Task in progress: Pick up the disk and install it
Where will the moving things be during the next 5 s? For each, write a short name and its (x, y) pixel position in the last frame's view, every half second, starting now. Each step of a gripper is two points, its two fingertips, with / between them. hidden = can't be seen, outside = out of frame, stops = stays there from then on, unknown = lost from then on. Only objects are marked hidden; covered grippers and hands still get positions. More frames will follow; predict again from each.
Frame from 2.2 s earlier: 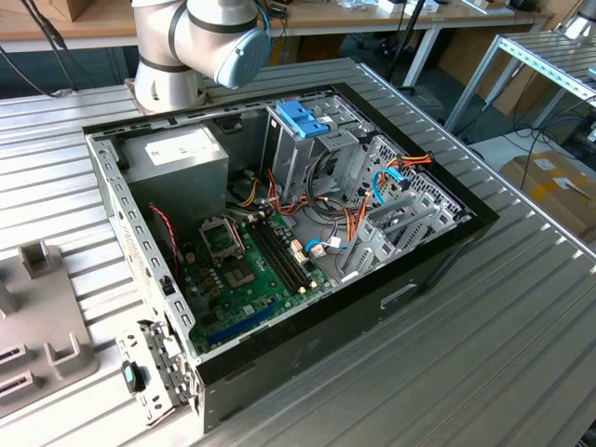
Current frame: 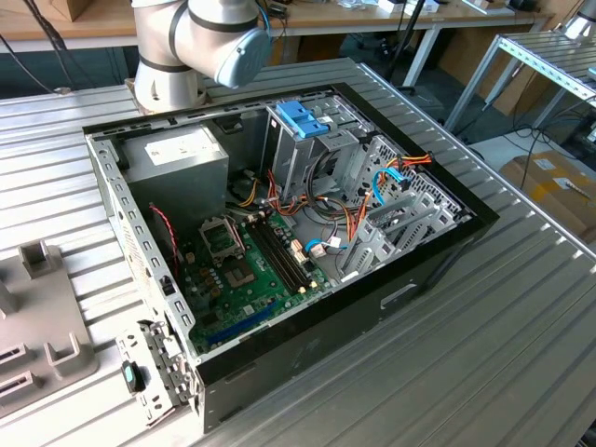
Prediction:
hard drive in blue caddy: hidden hidden hidden hidden (4, 140) (8, 119) (14, 99) (26, 90) (40, 85) (64, 81) (84, 79)
gripper: outside outside outside outside outside outside outside outside (20, 39)/(26, 53) (48, 36)/(55, 50) (77, 34)/(84, 47)

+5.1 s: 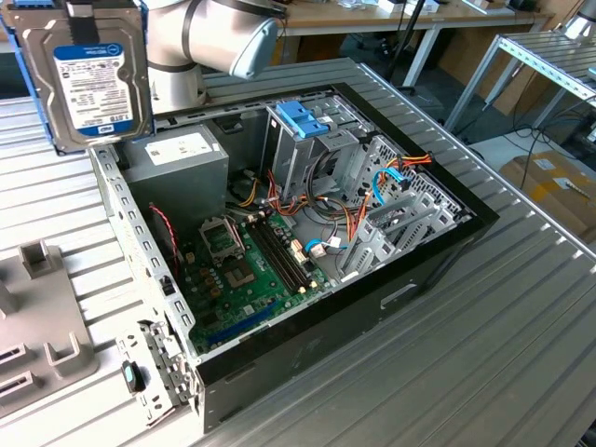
hard drive in blue caddy: (88, 78) (111, 75) (138, 72) (167, 69) (186, 66) (214, 63) (246, 59) (267, 57) (283, 55) (300, 53) (312, 52)
gripper: (85, 33)/(92, 46) (109, 31)/(117, 44) (133, 29)/(142, 41) (160, 27)/(170, 38) (187, 25)/(197, 36) (216, 22)/(226, 33) (245, 20)/(256, 30) (268, 18)/(279, 28) (286, 17)/(297, 26) (304, 16)/(315, 25) (318, 14)/(329, 23)

